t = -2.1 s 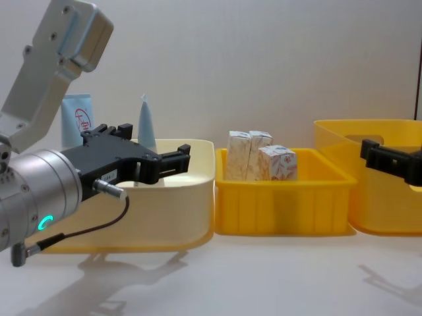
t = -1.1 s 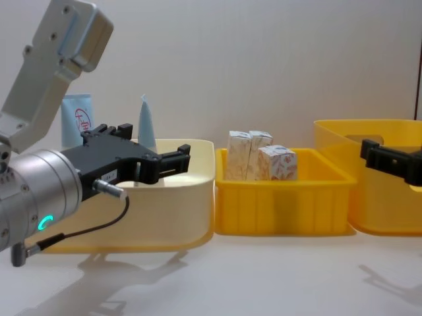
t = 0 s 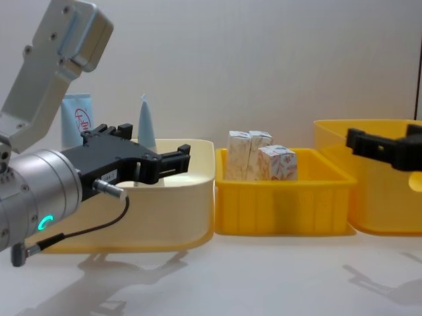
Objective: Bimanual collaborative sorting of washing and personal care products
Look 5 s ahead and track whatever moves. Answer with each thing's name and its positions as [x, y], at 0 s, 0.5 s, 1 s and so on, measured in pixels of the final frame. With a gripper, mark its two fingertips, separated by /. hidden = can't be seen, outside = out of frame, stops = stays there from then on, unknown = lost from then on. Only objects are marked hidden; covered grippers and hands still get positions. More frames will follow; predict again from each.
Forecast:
red floral tissue pack: [278, 186] [278, 186] [278, 186] [278, 186] [278, 186] [278, 186] [278, 186] [278, 186] [276, 182] [271, 164] [271, 108]
right gripper: [350, 138]/[410, 132] [303, 115]/[349, 110] [274, 110]/[313, 104] [262, 124]/[298, 116] [257, 141]/[294, 133] [253, 150]/[295, 143] [250, 161]/[296, 155] [257, 165]/[291, 161] [260, 162]/[287, 157] [256, 144]/[282, 138] [258, 90]/[283, 88]

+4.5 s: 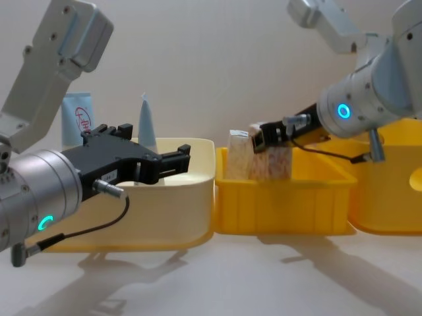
red floral tissue pack: [271, 164] [271, 108] [326, 63] [363, 75] [401, 88] [393, 99] hidden hidden hidden hidden hidden
left gripper: [127, 132]/[185, 156] [127, 132]/[185, 156] [127, 132]/[185, 156] [127, 132]/[185, 156] [127, 132]/[185, 156] [127, 132]/[185, 156] [127, 132]/[185, 156] [126, 124]/[184, 147] [123, 111]/[179, 132] [117, 106]/[171, 121] [121, 101]/[173, 114]
right gripper: [256, 144]/[282, 138] [258, 90]/[283, 88] [313, 46]/[337, 45] [349, 59]/[374, 57] [386, 72]/[410, 69] [377, 65]/[412, 63] [361, 60]/[414, 57] [355, 59]/[415, 55] stops

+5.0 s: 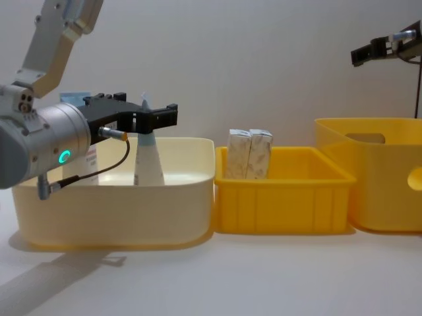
blue and white tube: [149, 157] [149, 157] [151, 156] [152, 155] [152, 155] [152, 155] [151, 146] [142, 102] [134, 57] [135, 39] [139, 29]
left gripper: [121, 101]/[173, 114] [131, 100]/[167, 109] [144, 103]/[154, 107] [146, 104]/[151, 107] [146, 104]/[151, 107] [146, 104]/[151, 107] [145, 95]/[150, 98] [141, 52]/[146, 53] [137, 9]/[143, 9] outside outside
right gripper: [354, 59]/[414, 55] [354, 59]/[414, 55] [354, 59]/[414, 55] [354, 59]/[414, 55] [354, 59]/[414, 55] [354, 59]/[414, 55] [354, 59]/[413, 55] [351, 59]/[410, 56] [349, 60]/[406, 56] [325, 63]/[377, 60] [295, 66]/[342, 66]

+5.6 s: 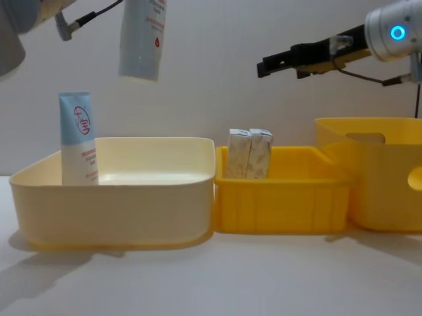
blue and white tube: [144, 16] [142, 16] [141, 17] [141, 17] [141, 18] [140, 20] [136, 22] [133, 22] stops
right gripper: [260, 70]/[299, 72] [220, 52]/[256, 63] [192, 40]/[225, 55] [182, 36]/[212, 52] [169, 33]/[198, 49] [150, 31]/[181, 47] [133, 35]/[165, 49] [114, 34]/[144, 49] [109, 34]/[138, 48] [112, 36]/[134, 46] [113, 36]/[132, 45]

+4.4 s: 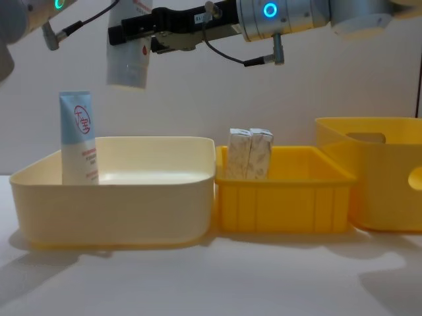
blue and white tube: [130, 22] [130, 22] [130, 22] [130, 22] [131, 23] [142, 16] [184, 5] [237, 2] [295, 0] [372, 10] [418, 16]
right gripper: [111, 36]/[134, 46] [113, 36]/[133, 45] [113, 37]/[132, 44] [114, 37]/[132, 44] [114, 38]/[132, 45] [126, 32]/[144, 39] [170, 22]/[187, 28] [223, 17]/[241, 20] [280, 14]/[300, 14] [361, 23]/[376, 20] [409, 28]/[421, 23]

